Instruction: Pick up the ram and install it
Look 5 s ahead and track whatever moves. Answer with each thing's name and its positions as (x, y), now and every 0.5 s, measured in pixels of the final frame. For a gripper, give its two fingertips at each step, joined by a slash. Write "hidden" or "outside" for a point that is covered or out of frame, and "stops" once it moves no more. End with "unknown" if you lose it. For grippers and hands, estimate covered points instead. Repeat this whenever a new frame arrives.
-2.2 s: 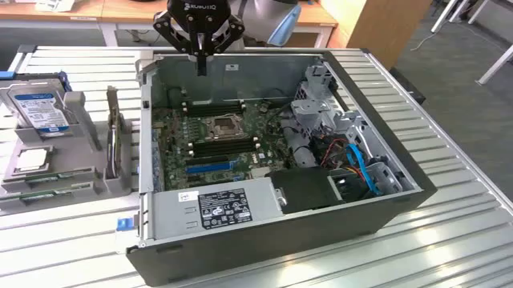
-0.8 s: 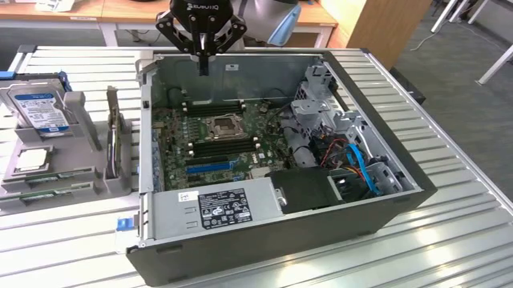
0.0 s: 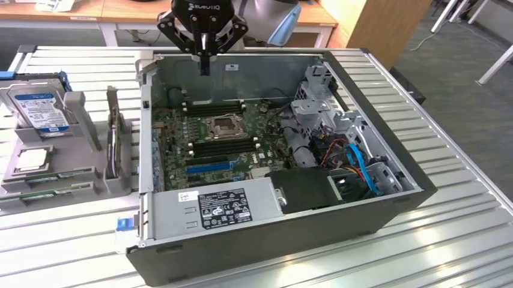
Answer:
black two-finger gripper: (203, 75)/(208, 75) (204, 75)/(209, 75) (205, 75)/(210, 75) (207, 75)/(212, 75) (208, 75)/(213, 75) (206, 75)/(211, 75) (201, 76)/(206, 76) (197, 76)/(201, 76) (191, 76)/(196, 76) stops

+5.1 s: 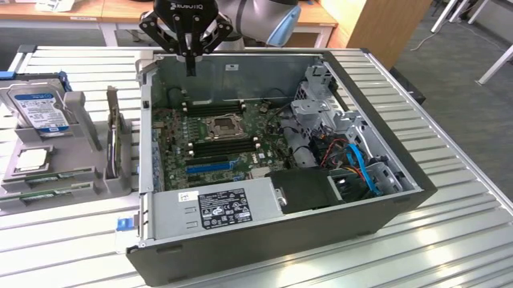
black two-finger gripper: (188, 76)/(193, 76) (188, 76)/(193, 76) (188, 76)/(193, 76) (188, 76)/(193, 76) (188, 76)/(193, 76) (188, 76)/(193, 76) (185, 77)/(190, 77) (182, 77)/(187, 77) (180, 77)/(185, 77) (178, 77)/(182, 77) (176, 77)/(180, 77)

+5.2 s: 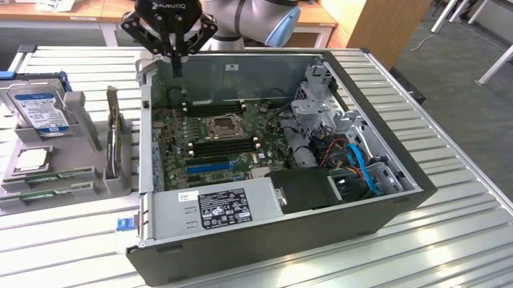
black two-finger gripper: (175, 77)/(180, 77) (172, 77)/(177, 77) (169, 77)/(174, 77) (162, 78)/(166, 78) (152, 78)/(157, 78) (142, 79)/(147, 79) (131, 80)/(136, 80) (119, 80)/(124, 80) (107, 81)/(112, 81) (95, 83)/(100, 83) (84, 83)/(88, 83)

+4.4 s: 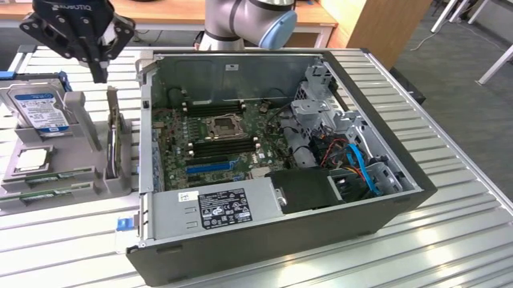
black two-finger gripper: (98, 82)/(103, 82) (86, 83)/(91, 83) (75, 84)/(80, 84) (63, 85)/(68, 85) (51, 86)/(56, 86) (39, 86)/(44, 86) (27, 87)/(32, 87) (15, 88)/(20, 88) (11, 88)/(15, 88) (8, 88)/(13, 88) (6, 88)/(11, 88)

